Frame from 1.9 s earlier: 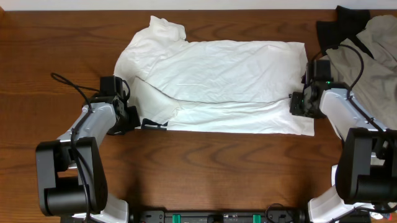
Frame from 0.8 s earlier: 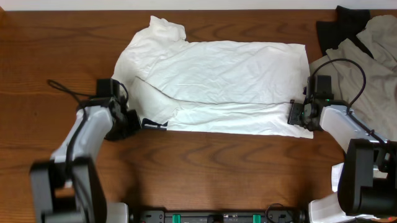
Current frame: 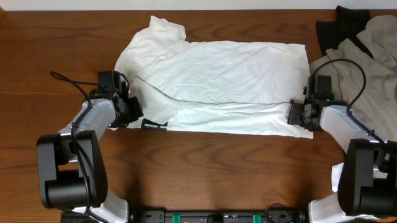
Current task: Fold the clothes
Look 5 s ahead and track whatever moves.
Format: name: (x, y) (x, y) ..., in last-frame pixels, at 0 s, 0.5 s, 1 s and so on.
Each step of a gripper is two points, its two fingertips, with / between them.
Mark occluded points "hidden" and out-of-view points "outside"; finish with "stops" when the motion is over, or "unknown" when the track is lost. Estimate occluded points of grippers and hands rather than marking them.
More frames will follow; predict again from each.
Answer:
white t-shirt: (210, 85) (205, 97) (207, 103) (208, 106) (209, 110) (209, 113) stops
robot's left gripper: (136, 115)/(136, 115) (133, 139)/(134, 139) (132, 140)/(133, 140) (131, 143)/(134, 141) (132, 156)/(132, 156) (114, 123)/(133, 113) (117, 56)/(138, 50) (136, 58)/(151, 54) (131, 63)/(147, 60) (143, 64)/(143, 64) (143, 65)/(143, 65)
robot's right gripper: (292, 119)/(310, 123) (291, 131)/(308, 137) (296, 140)/(313, 149) (304, 141)/(321, 151) (304, 140)/(322, 150) (318, 107)/(341, 116) (307, 110)/(330, 116) (305, 113)/(329, 119) (305, 113)/(328, 119) (312, 105)/(320, 107) (299, 73)/(316, 77)

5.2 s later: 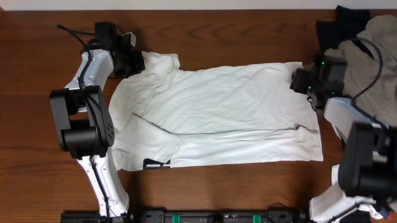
robot's right gripper: (292, 74)/(308, 78) (289, 74)/(303, 77) (290, 71)/(302, 74) (290, 74)/(295, 75) (295, 75)/(295, 75) (305, 69)/(305, 69) (303, 71)/(305, 72) (301, 66)/(310, 68) (300, 66)/(309, 69) (300, 69)/(306, 70) (297, 69)/(304, 70)

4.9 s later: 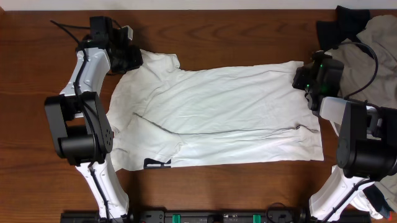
white t-shirt: (210, 114) (210, 114) (210, 114) (210, 114) (211, 117) (213, 125) (214, 132) (215, 136) stops
robot's left gripper: (141, 61)/(142, 61) (141, 61)/(142, 61) (141, 61)/(142, 61) (137, 63)/(138, 63) (126, 60)/(126, 60) (122, 86)/(122, 86) (114, 106)/(115, 106) (121, 124)/(121, 123) (127, 138)/(127, 137) (128, 142)/(130, 141) (127, 143)/(129, 141)
robot's right gripper: (298, 69)/(304, 70) (296, 71)/(302, 73) (300, 71)/(300, 71) (310, 69)/(310, 69) (315, 74)/(315, 74) (317, 89)/(317, 89) (317, 107)/(317, 107) (322, 117)/(322, 117) (322, 128)/(322, 128) (323, 131)/(324, 131) (323, 132)/(327, 133)

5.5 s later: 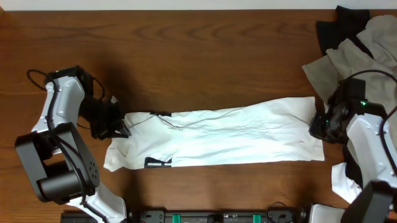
robot's left gripper: (130, 134)/(131, 133) (140, 128)/(142, 128) stops
robot's right gripper: (316, 133)/(319, 135) (308, 139)/(314, 141) (316, 131)/(328, 138) (310, 132)/(322, 139) (310, 136)/(317, 140) (314, 135)/(314, 135) (319, 134)/(319, 134) (317, 145)/(317, 145) (327, 134)/(327, 134) (328, 133)/(329, 133) (323, 132)/(332, 137)

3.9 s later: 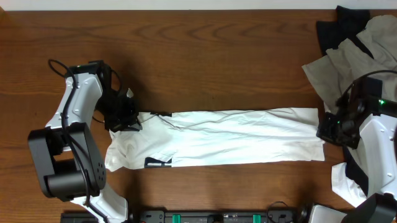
white t-shirt: (215, 138) (216, 138) (217, 138) (217, 138) (217, 138) (217, 138) (216, 138) (220, 138) (236, 136) (233, 137) (219, 138)
robot's right gripper: (325, 137)/(325, 137) (329, 133)/(329, 133) (323, 132)/(332, 136) (323, 135)/(326, 137) (312, 130)/(327, 137) (308, 132)/(321, 138) (310, 132)/(311, 133) (311, 135)/(311, 135) (341, 119)/(341, 119) (316, 121)/(316, 121) (275, 117)/(275, 117)

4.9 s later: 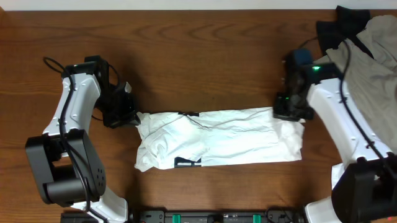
white t-shirt: (220, 138) (216, 138) (212, 139) (208, 139) stops
robot's right gripper: (282, 117)/(282, 117) (254, 116)/(254, 116) (238, 119)/(240, 119) (224, 128)/(237, 126) (236, 124)/(244, 123) (234, 139)/(239, 138) (221, 148)/(225, 145) (222, 113)/(227, 111) (227, 117)/(231, 116) (218, 129)/(225, 126) (215, 130)/(225, 126)

